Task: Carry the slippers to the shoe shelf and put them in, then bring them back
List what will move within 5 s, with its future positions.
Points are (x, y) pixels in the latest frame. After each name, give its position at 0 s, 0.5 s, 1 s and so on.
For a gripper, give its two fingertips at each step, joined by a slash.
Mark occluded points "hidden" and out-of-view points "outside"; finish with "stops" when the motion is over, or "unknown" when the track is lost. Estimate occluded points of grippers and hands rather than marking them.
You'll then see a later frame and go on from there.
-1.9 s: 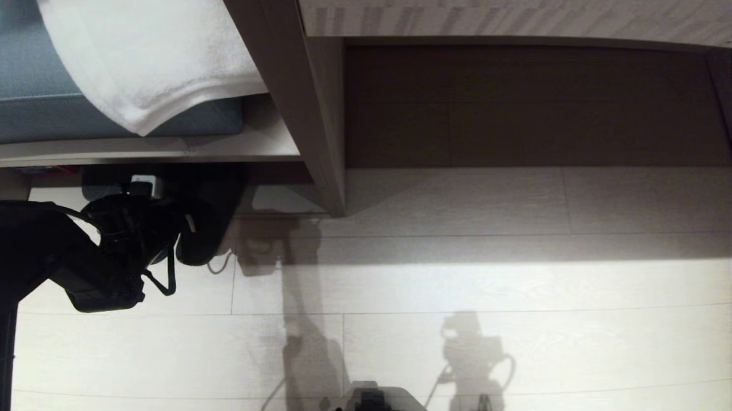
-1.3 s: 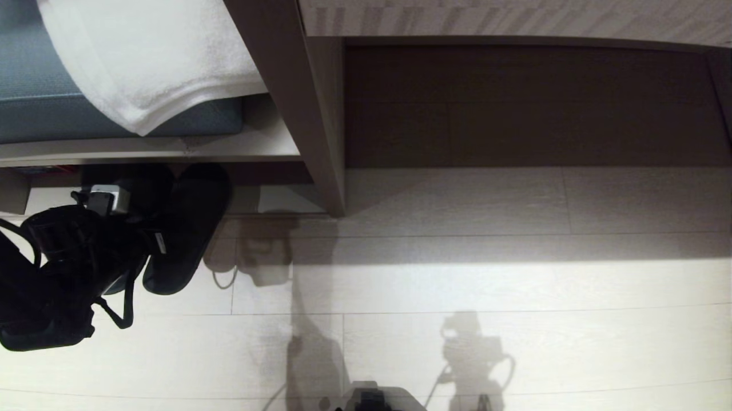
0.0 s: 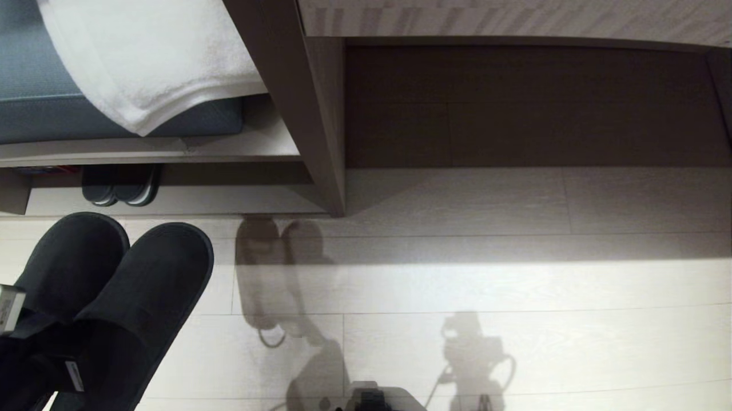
dark gray slipper: (130, 326) (121, 346) (112, 366) (106, 383) (118, 391) (128, 398) stops
dark gray slipper: (49, 311) (34, 329) (18, 348) (8, 365) (17, 372) (25, 379) stops
robot's left gripper: (84, 303)/(87, 304) (56, 358)/(60, 358) (28, 410)/(32, 410) outside outside stops

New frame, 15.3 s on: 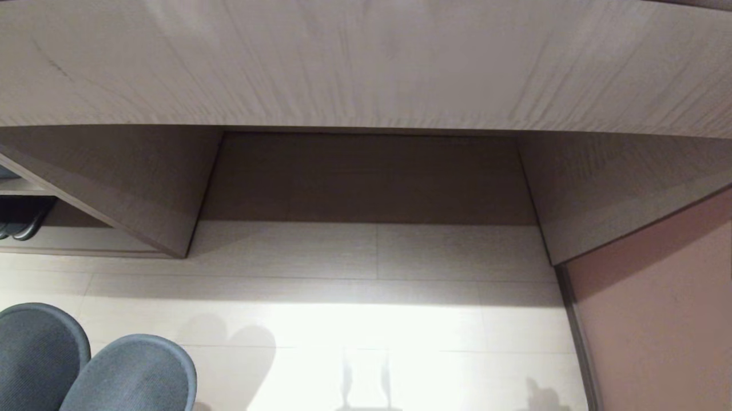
dark gray slipper: (126, 398) (127, 398) (127, 398) (126, 398) (126, 397) (126, 397) (126, 397) (126, 397) (124, 393) (108, 364) (93, 334)
dark gray slipper: (24, 379) (24, 379) (24, 379) (24, 378) (24, 378) (24, 378) (24, 378) (24, 378) (23, 374) (18, 343) (13, 312)

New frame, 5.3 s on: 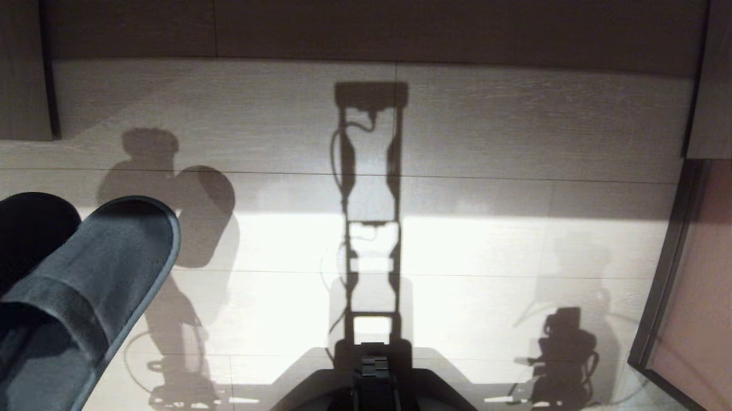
dark gray slipper: (82, 314) (119, 268) (154, 221) (183, 171) (188, 125) (188, 105) stops
dark gray slipper: (9, 291) (40, 265) (74, 231) (110, 175) (120, 130) (123, 113) (128, 116) (132, 117) (137, 118) stops
robot's left gripper: (10, 290)/(14, 290) (79, 260)/(82, 259) (106, 212)/(109, 212) (139, 165)/(142, 165) (146, 114)/(148, 114) (152, 104)/(154, 104) (152, 105)/(156, 105) (137, 109)/(173, 104) (137, 121)/(187, 118) (104, 128)/(168, 124) (71, 172)/(120, 174)

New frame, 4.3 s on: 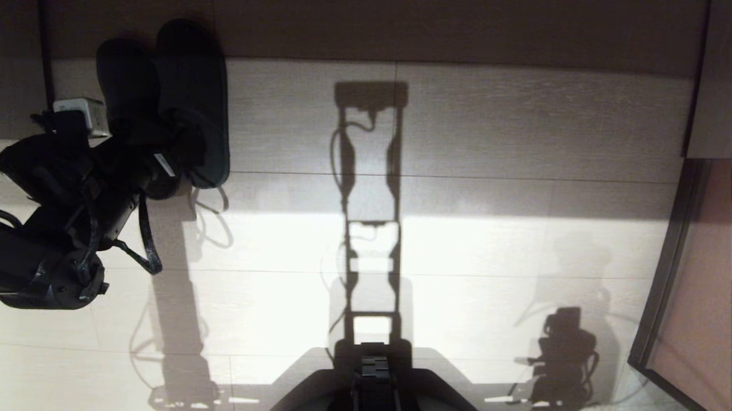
dark gray slipper: (193, 104) (193, 104) (193, 104) (193, 104) (193, 104) (193, 104) (193, 104) (197, 109) (217, 134) (235, 159) (247, 180)
dark gray slipper: (140, 119) (140, 119) (140, 119) (140, 119) (140, 119) (140, 119) (140, 119) (144, 123) (168, 145) (191, 168) (207, 188)
robot's left gripper: (124, 128)/(181, 124) (80, 138)/(145, 137) (65, 223)/(68, 223) (18, 300)/(22, 300) outside outside stops

